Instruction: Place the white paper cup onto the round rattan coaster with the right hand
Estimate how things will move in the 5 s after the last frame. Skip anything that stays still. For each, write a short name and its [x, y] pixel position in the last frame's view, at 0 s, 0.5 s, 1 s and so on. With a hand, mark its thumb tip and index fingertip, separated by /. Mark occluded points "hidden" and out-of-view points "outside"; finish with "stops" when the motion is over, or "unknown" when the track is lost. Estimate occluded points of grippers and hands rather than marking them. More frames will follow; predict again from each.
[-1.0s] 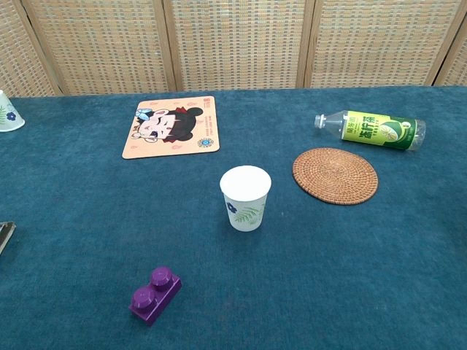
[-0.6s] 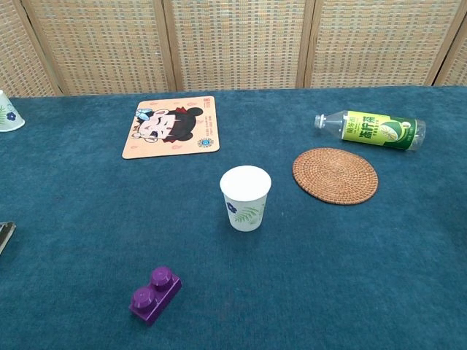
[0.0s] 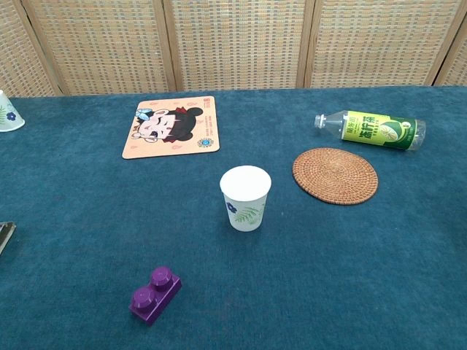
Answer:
white paper cup with floral print: [245, 198] [245, 198] [245, 198] [245, 198] [245, 198] [258, 209] [292, 173] [333, 155] [342, 155] [336, 150] [336, 150]
right robot hand: outside [463, 173]/[422, 57] [331, 191]/[275, 101] [262, 218]/[210, 144] [260, 230]/[220, 176] [263, 233]/[239, 198] [296, 196]/[273, 161] [334, 176]/[316, 143] [342, 174]/[325, 142] [347, 169]/[320, 130] [370, 165]/[336, 117]

